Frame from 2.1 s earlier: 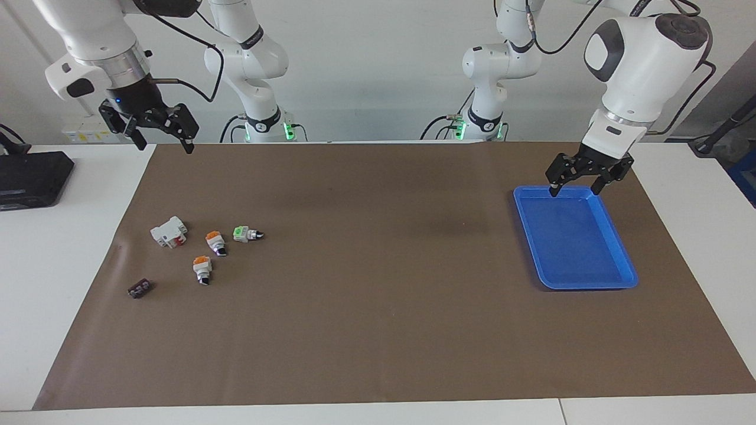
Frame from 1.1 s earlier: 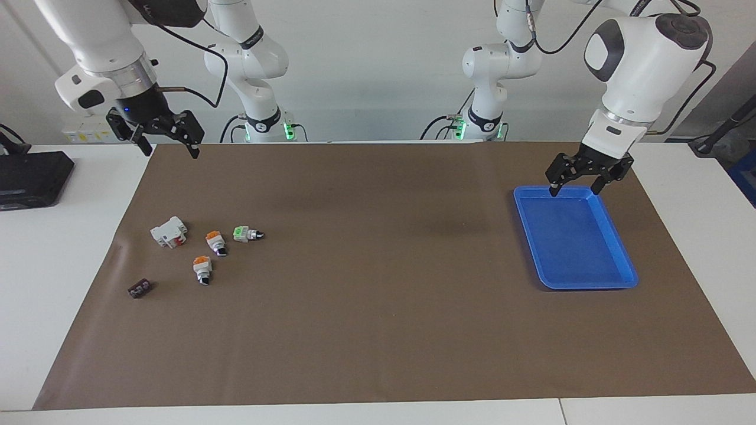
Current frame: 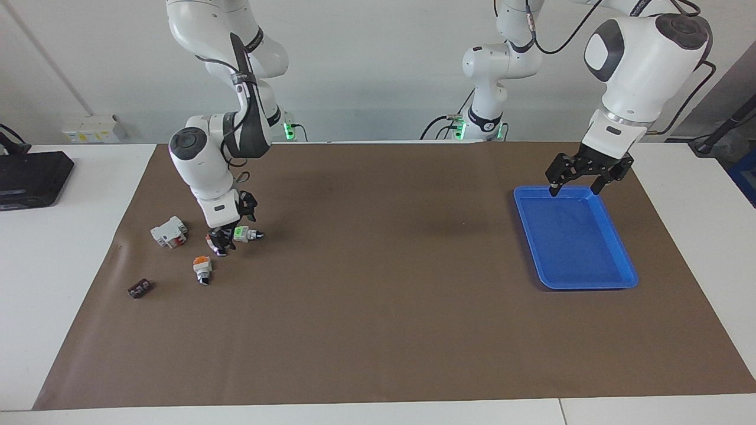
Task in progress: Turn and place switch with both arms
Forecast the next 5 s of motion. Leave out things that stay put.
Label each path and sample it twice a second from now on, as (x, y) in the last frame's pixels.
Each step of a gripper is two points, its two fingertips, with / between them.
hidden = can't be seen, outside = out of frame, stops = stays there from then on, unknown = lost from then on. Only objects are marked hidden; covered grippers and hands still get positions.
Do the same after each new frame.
green and white rotary switch: (247, 234) (247, 234) (247, 234) (251, 234) (272, 232) (323, 223) (384, 213) (421, 194) (426, 190) stops
robot's left gripper: (554, 193)/(593, 191) (554, 193)/(593, 191) (554, 193)/(593, 191) (554, 193)/(593, 191) (554, 193)/(593, 191) (554, 193)/(593, 191) (554, 193)/(593, 191) (552, 192)/(591, 191) (543, 189)/(581, 189) (512, 185)/(542, 190) (470, 182)/(495, 196)
robot's right gripper: (234, 248)/(252, 222) (240, 245)/(252, 220) (233, 247)/(242, 224) (238, 243)/(242, 232) (260, 242)/(263, 231) (317, 233)/(320, 221) (377, 223)/(380, 211) (413, 206)/(415, 194) (418, 202)/(420, 190) stops

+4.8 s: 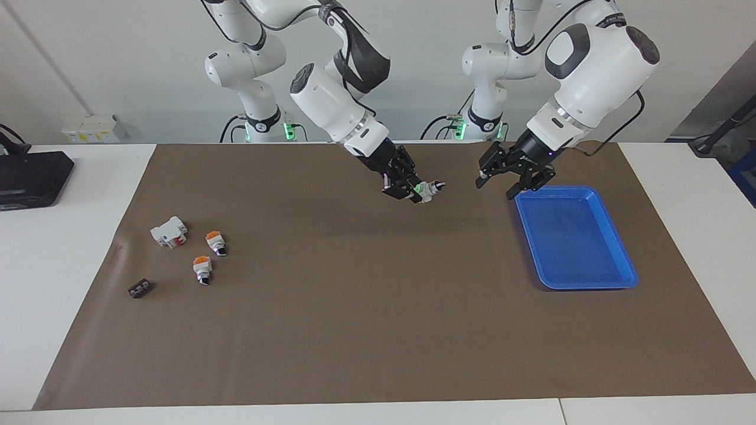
robot's left gripper: (480, 185)/(509, 196) (462, 179)/(482, 195) (453, 180)/(468, 195) (443, 179)/(454, 190) (439, 178)/(448, 188) (436, 180)/(444, 190) (438, 184)/(440, 187) (437, 184)/(440, 187) (435, 184)/(437, 186) stops

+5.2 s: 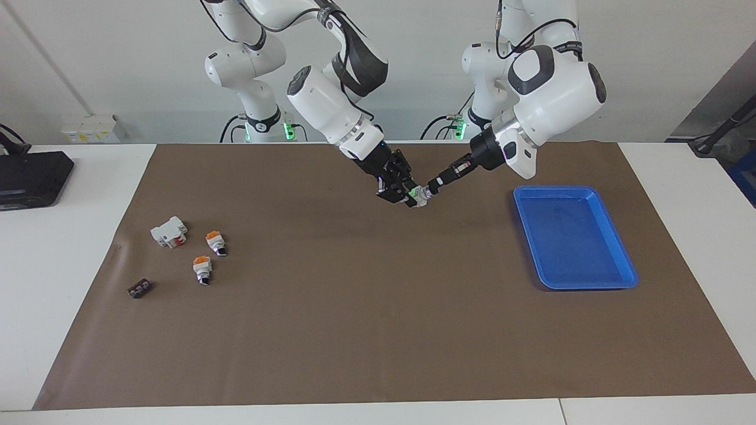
green and white rotary switch: (423, 194) (423, 195) (424, 199) (435, 209) (470, 219) (532, 227) (572, 231) (594, 231) (600, 229) stops
robot's left gripper: (432, 187)/(433, 186) (432, 190)/(433, 188) (433, 193)/(433, 190) (441, 201)/(441, 198) (480, 213)/(480, 210) (543, 219)/(543, 217) (581, 224)/(582, 222) (606, 225)/(607, 223) (609, 222)/(611, 221) stops
robot's right gripper: (414, 205)/(417, 194) (414, 207)/(417, 195) (414, 208)/(418, 195) (411, 202)/(419, 175) (315, 238)/(339, 210) (220, 251)/(257, 227) (182, 215)/(228, 208) (132, 162)/(176, 169) (144, 159)/(187, 164) stops

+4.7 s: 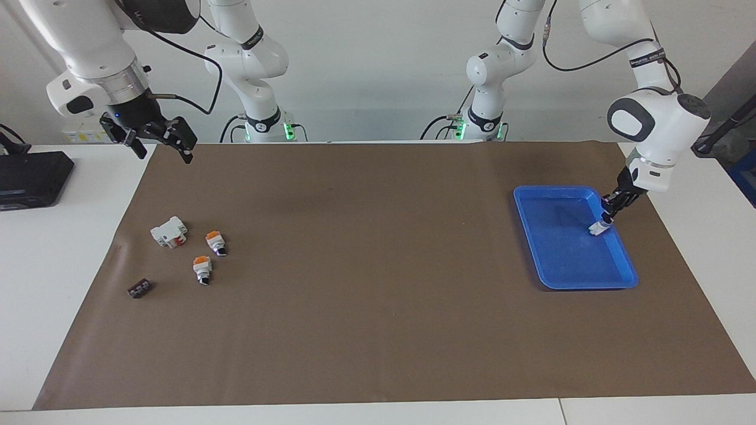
robot's left gripper: (607, 219)/(610, 218) (606, 218)/(608, 217) (605, 219)/(608, 218) (607, 219)/(615, 217) (604, 218)/(616, 217) (572, 214)/(589, 214) (561, 189)/(580, 190) (562, 162)/(590, 164) (561, 150)/(604, 155) stops

